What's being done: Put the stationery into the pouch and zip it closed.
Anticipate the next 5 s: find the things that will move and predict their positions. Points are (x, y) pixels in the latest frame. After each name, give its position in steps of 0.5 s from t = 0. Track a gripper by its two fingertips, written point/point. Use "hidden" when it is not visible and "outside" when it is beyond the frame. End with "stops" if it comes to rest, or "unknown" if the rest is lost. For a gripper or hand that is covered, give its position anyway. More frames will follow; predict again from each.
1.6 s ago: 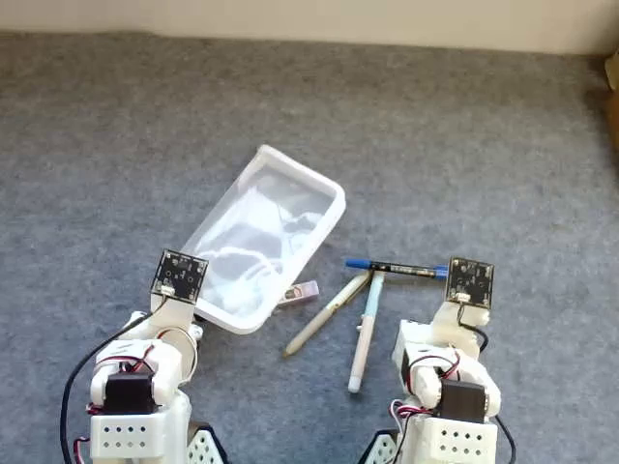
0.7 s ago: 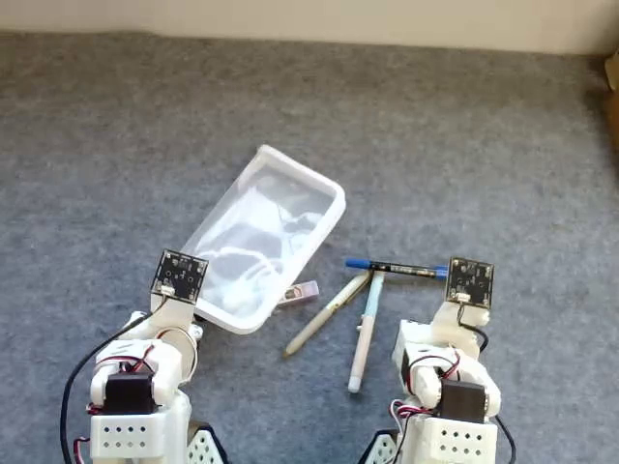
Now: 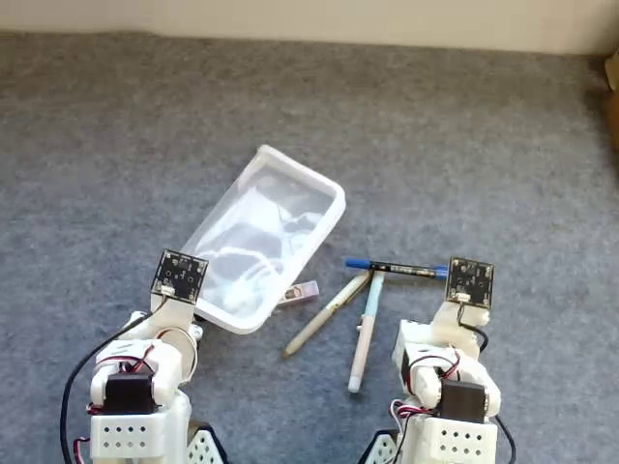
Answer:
translucent white zipper pouch: (254, 240) (254, 240) (254, 240) (254, 240) (254, 240) (254, 240) (254, 240) (264, 238) (289, 236) (300, 236) (302, 236)
green and white glue stick: (244, 289) (244, 289) (244, 289) (244, 289) (244, 289) (244, 289) (244, 289) (248, 289) (260, 289) stops
left gripper: (176, 315)/(186, 317) (175, 315)/(185, 317) (175, 314)/(184, 316) (168, 309)/(178, 311) (138, 280)/(148, 283) (118, 268)/(129, 271) (120, 275)/(129, 278) (154, 283)/(162, 287) (207, 292)/(215, 296) (230, 268)/(238, 272) (281, 253)/(289, 257)

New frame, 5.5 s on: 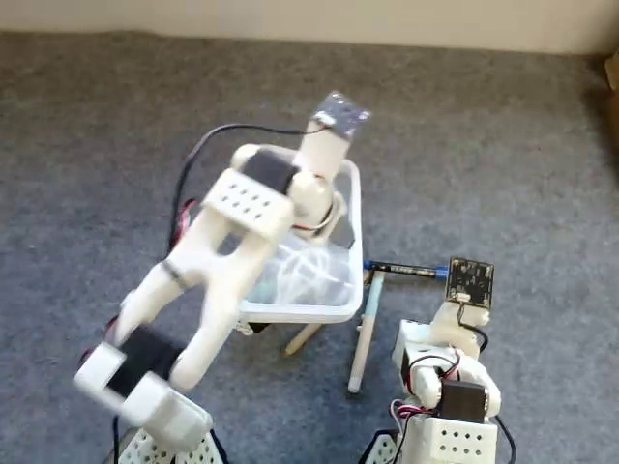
translucent white zipper pouch: (302, 236) (299, 235) (294, 234) (292, 234) (291, 233) (288, 231) (269, 223) (257, 218) stops
left gripper: (341, 243)/(349, 246) (344, 221)/(352, 225) (320, 203)/(328, 206) (284, 180)/(291, 184) (338, 203)/(346, 207) (338, 204)/(346, 209) (293, 180)/(301, 184) (218, 170)/(226, 174) (143, 182)/(151, 186) (172, 272)/(180, 276) (178, 305)/(185, 307)

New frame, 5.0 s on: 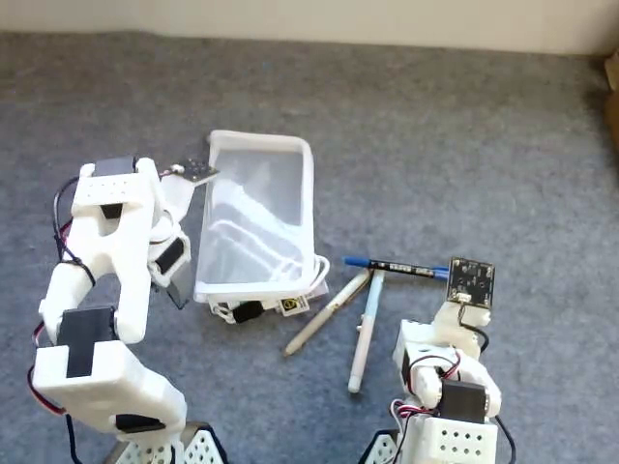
translucent white zipper pouch: (257, 218) (273, 218) (279, 213) (280, 212) (280, 212) (280, 212) (280, 212) (280, 212) (275, 206) (275, 206) (276, 196)
green and white glue stick: (257, 291) (269, 289) (271, 288) (271, 288) (271, 288) (271, 288) (271, 288) (271, 288) (271, 288) (271, 288) (275, 282)
left gripper: (178, 305)/(185, 307) (208, 307)/(215, 309) (214, 266)/(221, 270) (159, 272)/(168, 274) (140, 303)/(149, 304) (135, 313)/(145, 314) (118, 316)/(128, 316) stops
right gripper: (440, 324)/(450, 326) (440, 324)/(450, 326) (440, 324)/(450, 326) (445, 317)/(455, 320) (447, 294)/(459, 296) (399, 277)/(410, 276) (326, 293)/(335, 287) (311, 285)/(320, 279) (311, 258)/(321, 253) (307, 269)/(316, 263) (307, 272)/(316, 267)

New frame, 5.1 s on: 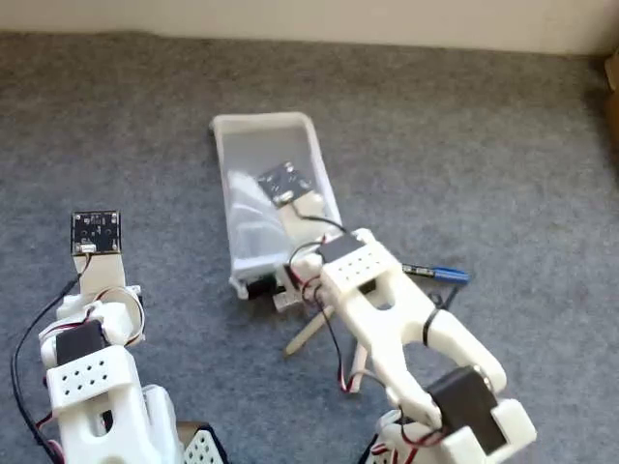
translucent white zipper pouch: (277, 194) (274, 180) (274, 180) (274, 177) (273, 172) (273, 173) (273, 173) (274, 171) (278, 172) (282, 174) (288, 175)
green and white glue stick: (276, 281) (282, 274) (282, 276) (282, 277) (287, 282) stops
left gripper: (118, 316)/(128, 316) (118, 316)/(128, 316) (118, 316)/(128, 316) (118, 316)/(128, 316) (118, 316)/(128, 316) (120, 317)/(129, 317) (120, 317)/(130, 317) (120, 317)/(130, 317) (121, 315)/(136, 314) (123, 312)/(144, 310) (143, 298)/(186, 295)
right gripper: (307, 273)/(316, 268) (311, 246)/(321, 242) (271, 289)/(278, 281) (247, 284)/(260, 268) (252, 275)/(273, 253) (256, 270)/(280, 247) (253, 274)/(276, 251) (257, 274)/(271, 258) (267, 268)/(278, 257) (278, 261)/(287, 252) (288, 256)/(296, 248)

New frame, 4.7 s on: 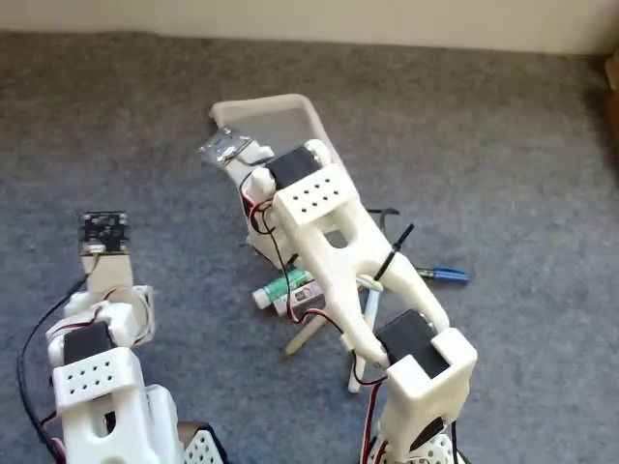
translucent white zipper pouch: (284, 175) (290, 175) (293, 174) (292, 175) (287, 177) (277, 175) (262, 176) (264, 177) (265, 186) (252, 193) (229, 196)
left gripper: (124, 311)/(147, 308) (156, 290)/(212, 287) (174, 267)/(241, 262) (186, 252)/(256, 245) (193, 247)/(258, 241) (199, 243)/(238, 232) (191, 237)/(205, 232) (191, 236)/(205, 232) (187, 236)/(200, 234) (174, 237)/(185, 235) (158, 238)/(168, 236)
right gripper: (282, 258)/(291, 250) (291, 255)/(300, 247) (295, 251)/(304, 243) (294, 248)/(303, 240) (286, 249)/(295, 242) (293, 246)/(302, 239) (336, 227)/(345, 221) (342, 231)/(352, 226) (337, 239)/(351, 232) (340, 250)/(359, 240) (349, 265)/(371, 251)

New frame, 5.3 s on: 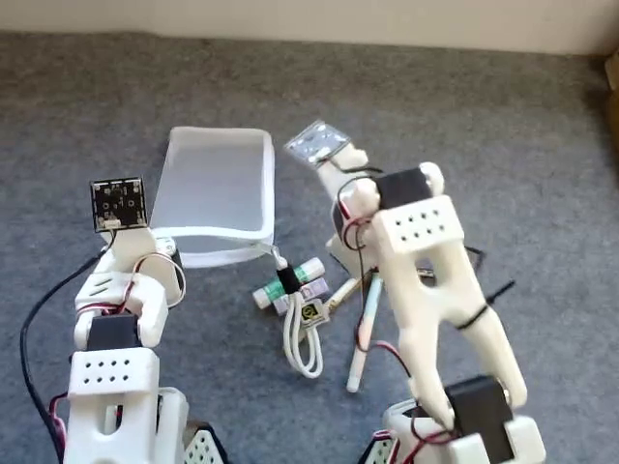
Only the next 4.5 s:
translucent white zipper pouch: (216, 197) (216, 197) (216, 197) (221, 202) (231, 209) (238, 215) (241, 205) (247, 172) (249, 162) (249, 162)
blue and black marker: (407, 270) (405, 271) (403, 272) (399, 265) (393, 252) (388, 241) (384, 241) (378, 246) (369, 235) (337, 193)
left gripper: (148, 238)/(159, 236) (148, 238)/(159, 236) (148, 238)/(159, 236) (148, 235)/(159, 233) (149, 230)/(159, 229) (151, 221)/(162, 220) (163, 190)/(173, 190) (170, 155)/(181, 155) (171, 146)/(182, 146) (171, 146)/(182, 146)
right gripper: (355, 275)/(379, 257) (360, 275)/(379, 260) (365, 275)/(378, 263) (369, 261)/(379, 252) (371, 240)/(381, 232) (373, 222)/(382, 216) (372, 219)/(382, 216) (369, 222)/(378, 219) (359, 202)/(370, 199) (323, 146)/(339, 142)

